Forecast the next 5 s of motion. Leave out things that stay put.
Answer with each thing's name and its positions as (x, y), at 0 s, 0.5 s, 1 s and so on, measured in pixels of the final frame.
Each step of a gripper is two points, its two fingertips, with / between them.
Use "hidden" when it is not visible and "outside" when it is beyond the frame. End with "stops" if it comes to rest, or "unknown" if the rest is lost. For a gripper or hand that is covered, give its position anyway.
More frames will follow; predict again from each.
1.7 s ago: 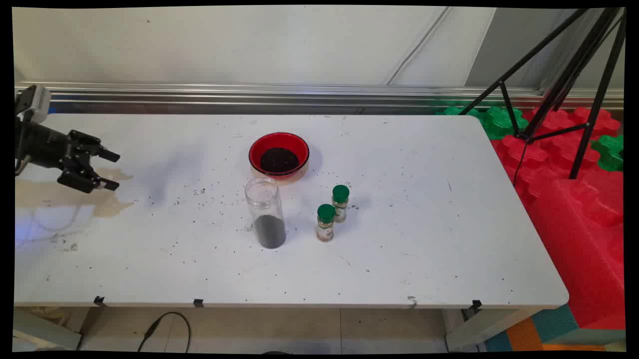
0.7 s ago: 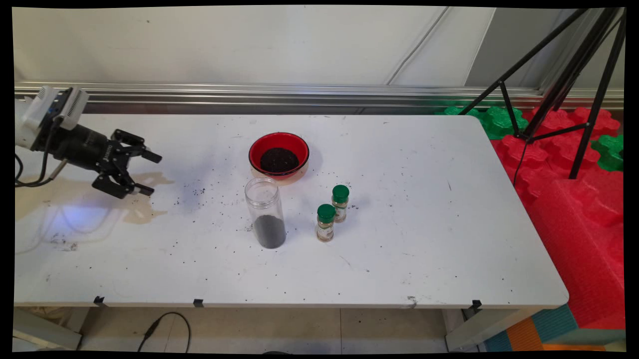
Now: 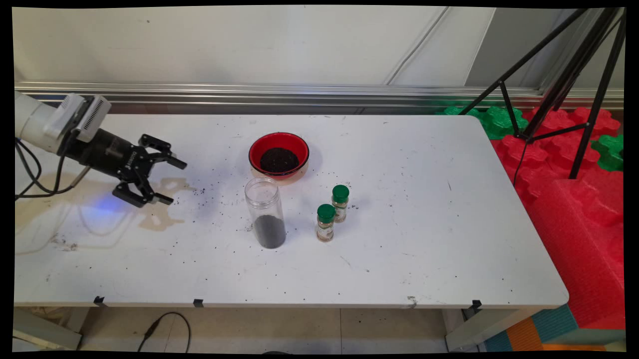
black two-finger gripper: (186, 167)/(172, 201) (205, 173)/(189, 209) (222, 178)/(206, 215) (239, 183)/(222, 220) (250, 185)/(235, 223) (261, 188)/(248, 225) (270, 190)/(258, 226) (275, 192)/(265, 226) (279, 196)/(271, 227) (280, 202)/(273, 227) (280, 205)/(274, 227)

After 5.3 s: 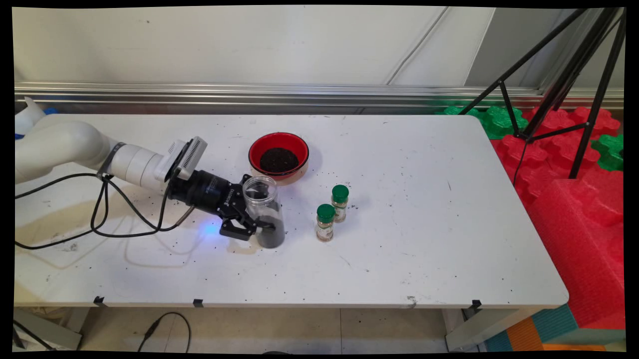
clear plastic jar: (265, 212) (266, 200) (267, 180) (271, 155) (276, 131) (278, 111) (280, 91) (282, 79) (282, 78) (283, 82) (283, 86)
black two-finger gripper: (279, 205)/(274, 227) (279, 193)/(275, 214) (281, 173)/(276, 195) (286, 149)/(281, 170) (290, 128)/(286, 147) (290, 109)/(288, 128) (291, 89)/(290, 108) (291, 76)/(289, 96) (291, 75)/(289, 94) (291, 77)/(289, 97) (291, 79)/(289, 100)

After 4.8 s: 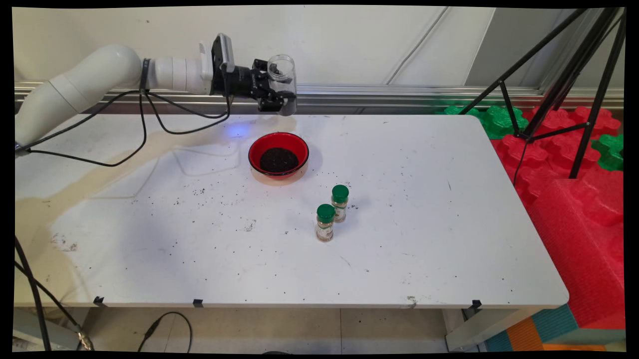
clear plastic jar: (283, 85) (283, 88) (282, 90) (281, 92) (281, 95) stops
black two-finger gripper: (291, 79)/(289, 99) (291, 80)/(291, 101) (291, 81)/(291, 102) (291, 82)/(291, 104) (292, 85)/(290, 106) (292, 89)/(290, 107) (293, 91)/(289, 108) stops

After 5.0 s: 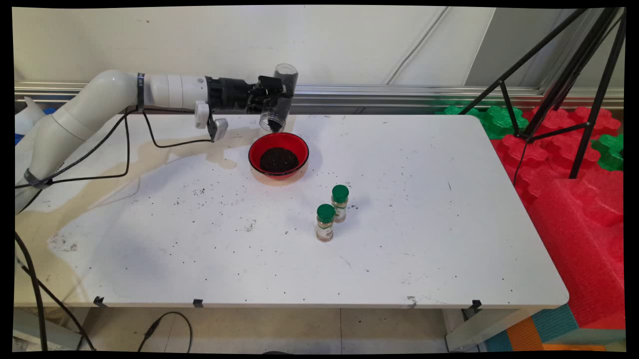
black two-finger gripper: (292, 95)/(288, 104) (292, 96)/(289, 103) (293, 95)/(289, 102) (294, 95)/(290, 101) (295, 95)/(291, 101) (295, 95)/(291, 100) (296, 95)/(292, 99) (297, 95)/(292, 98) (297, 94)/(293, 97) stops

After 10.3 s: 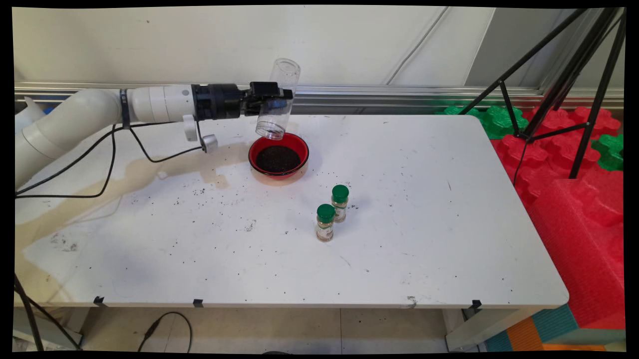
clear plastic jar: (279, 99) (278, 100) (277, 98) (275, 95) (273, 93) (272, 91) (272, 90) (272, 89) (271, 88) (270, 85) (267, 83)
black two-finger gripper: (293, 96)/(289, 102) (291, 91)/(287, 105) (290, 87)/(286, 106) (288, 83)/(286, 105) (287, 80)/(286, 104) (285, 77)/(286, 103) (283, 79)/(287, 104) stops

